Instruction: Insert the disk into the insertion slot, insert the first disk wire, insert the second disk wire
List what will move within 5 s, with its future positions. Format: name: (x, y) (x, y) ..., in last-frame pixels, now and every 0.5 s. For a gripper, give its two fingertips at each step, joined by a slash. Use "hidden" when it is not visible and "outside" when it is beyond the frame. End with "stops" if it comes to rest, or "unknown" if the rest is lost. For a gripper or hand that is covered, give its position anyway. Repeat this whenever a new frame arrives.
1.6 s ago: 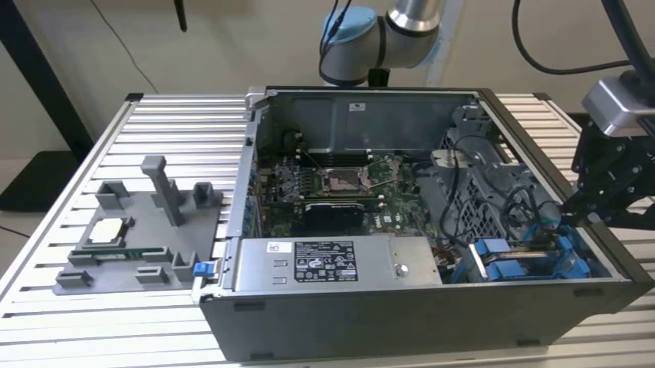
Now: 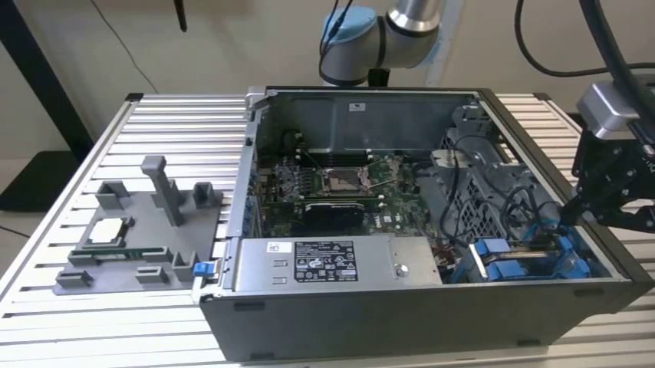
gripper: (570, 217)/(570, 217) (570, 216)/(570, 216) (570, 215)/(570, 215) (569, 210)/(569, 210) (564, 207)/(564, 207) (557, 203)/(557, 203) (551, 199)/(551, 199) (543, 198)/(543, 198) (536, 198)/(536, 198) (530, 200)/(530, 200) (525, 203)/(525, 203)

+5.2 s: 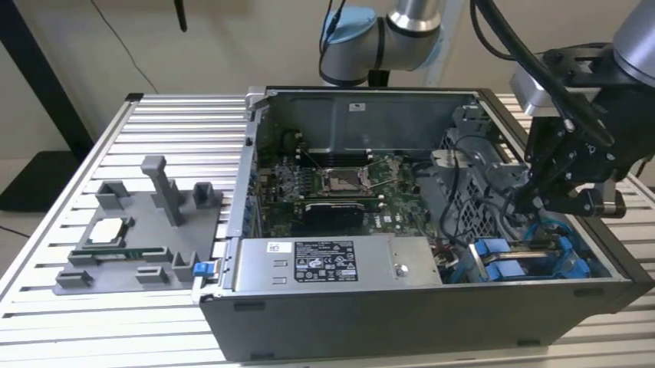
gripper: (525, 205)/(525, 205) (525, 210)/(525, 210) (527, 217)/(527, 217) (527, 221)/(527, 221) (527, 222)/(527, 222) (527, 223)/(527, 223) (529, 224)/(529, 224) stops

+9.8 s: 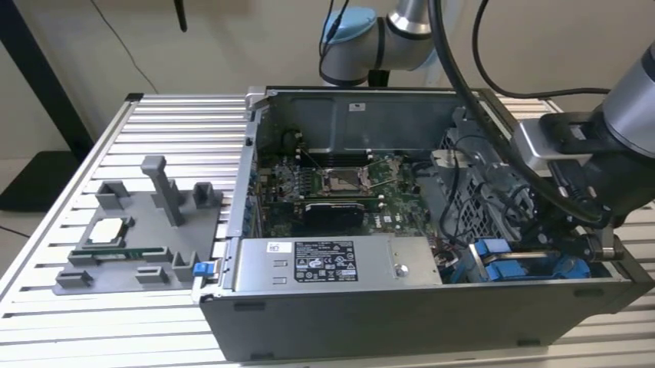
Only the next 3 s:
gripper: (531, 237)/(531, 237) (523, 202)/(550, 269) (528, 195)/(555, 263) (533, 186)/(562, 255) (537, 178)/(568, 248) (543, 169)/(575, 239) (543, 168)/(576, 238)

